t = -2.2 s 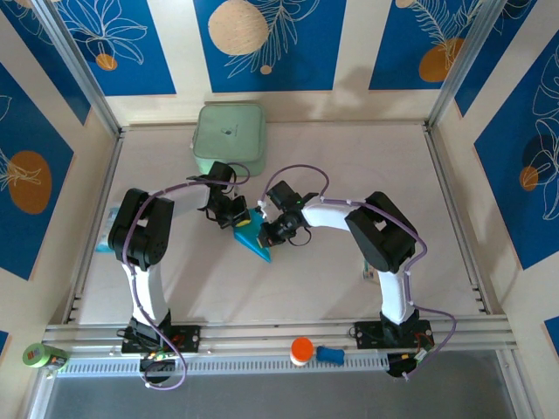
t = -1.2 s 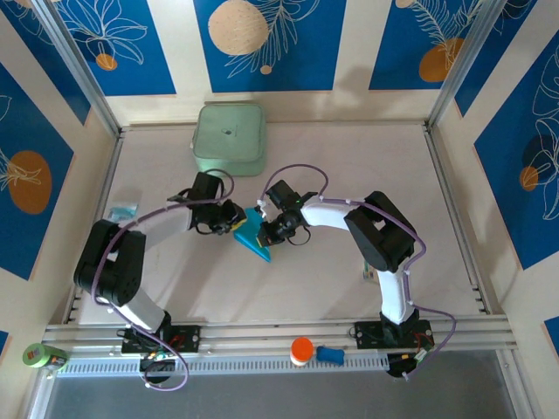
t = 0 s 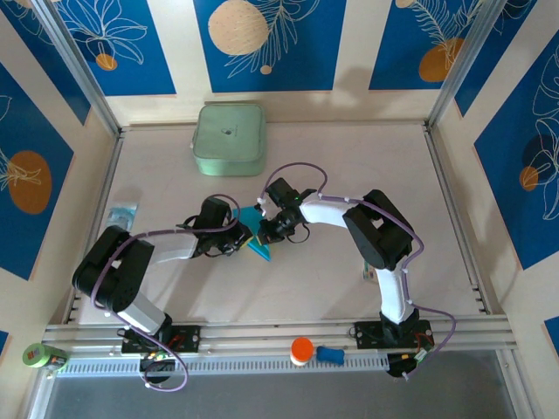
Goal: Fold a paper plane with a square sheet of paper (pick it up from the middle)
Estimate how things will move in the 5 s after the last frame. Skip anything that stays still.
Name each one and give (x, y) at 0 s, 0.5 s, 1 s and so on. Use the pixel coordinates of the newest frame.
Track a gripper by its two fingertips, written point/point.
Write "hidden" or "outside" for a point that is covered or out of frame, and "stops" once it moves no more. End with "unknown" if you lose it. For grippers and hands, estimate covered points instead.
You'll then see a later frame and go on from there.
robot's right gripper: (262, 242)/(262, 242) (262, 243)/(262, 243) (262, 242)/(262, 242) (261, 237)/(266, 237) (261, 237)/(264, 237) (260, 251)/(262, 251) (260, 255)/(261, 255) stops

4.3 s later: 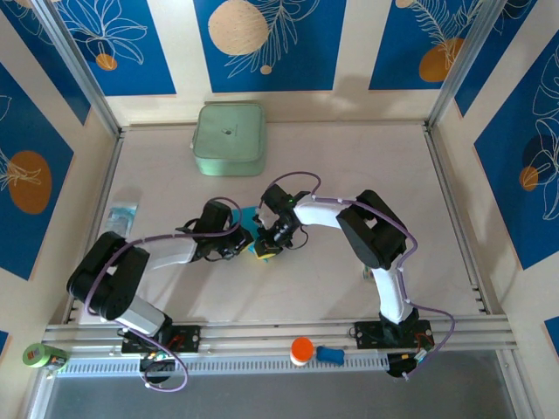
robot's left gripper: (251, 243)/(253, 241) (250, 246)/(251, 244) (248, 248)/(249, 246) (248, 247)/(249, 246) (249, 247)/(250, 246) (253, 242)/(254, 241) (253, 241)/(255, 240) (253, 233)/(256, 232) (243, 234)/(246, 232) stops
robot's right gripper: (259, 257)/(260, 257) (260, 257)/(261, 257) (259, 256)/(261, 256) (260, 253)/(261, 253) (264, 258)/(264, 258) (273, 253)/(273, 253) (266, 248)/(266, 248) (267, 248)/(267, 248) (267, 248)/(267, 248) (266, 248)/(266, 248) (259, 237)/(259, 237)

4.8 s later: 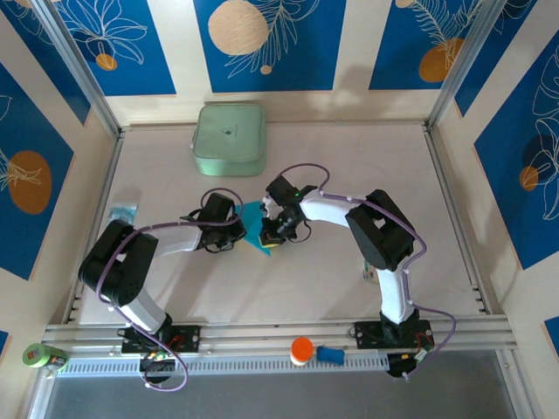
robot's left gripper: (241, 233)/(242, 233) (241, 233)/(242, 232) (245, 229)/(247, 228) (235, 231)/(237, 229) (225, 225)/(228, 223) (239, 228)/(243, 224) (246, 233)/(247, 231) (242, 234)/(242, 233) (242, 234)/(242, 233) (243, 232)/(246, 229) (229, 232)/(236, 225)
robot's right gripper: (265, 245)/(265, 245) (257, 240)/(257, 240) (257, 241)/(257, 241) (257, 240)/(257, 240) (257, 239)/(257, 239) (261, 228)/(263, 228) (259, 243)/(260, 243) (255, 240)/(256, 240) (258, 240)/(258, 240) (275, 244)/(276, 244) (257, 228)/(258, 227)

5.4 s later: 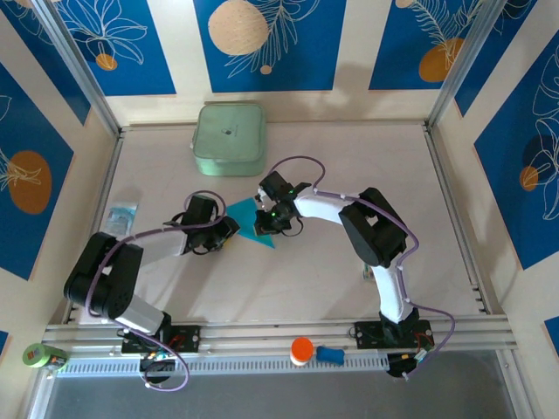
robot's left gripper: (228, 238)/(236, 230) (233, 231)/(239, 225) (237, 231)/(241, 226) (235, 231)/(240, 225) (235, 229)/(239, 225) (237, 229)/(240, 226) (242, 226)/(244, 223) (242, 221)/(242, 221) (241, 216)/(241, 215) (239, 220)/(241, 218) (220, 218)/(226, 210)

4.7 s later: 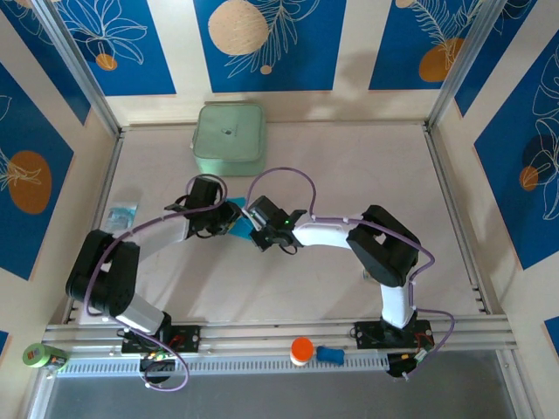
robot's left gripper: (233, 221)/(239, 214) (225, 226)/(229, 220) (232, 228)/(234, 225) (233, 230)/(234, 229) (234, 230)/(235, 228) (234, 230)/(235, 228) (233, 231)/(235, 229) (234, 227)/(238, 222) (238, 225)/(243, 220) stops

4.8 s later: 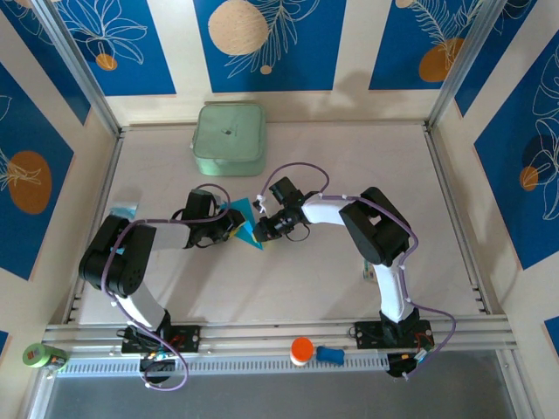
robot's left gripper: (239, 228)/(245, 222) (239, 229)/(247, 222) (238, 230)/(248, 221) (237, 218)/(246, 211) (250, 215)/(253, 213) stops

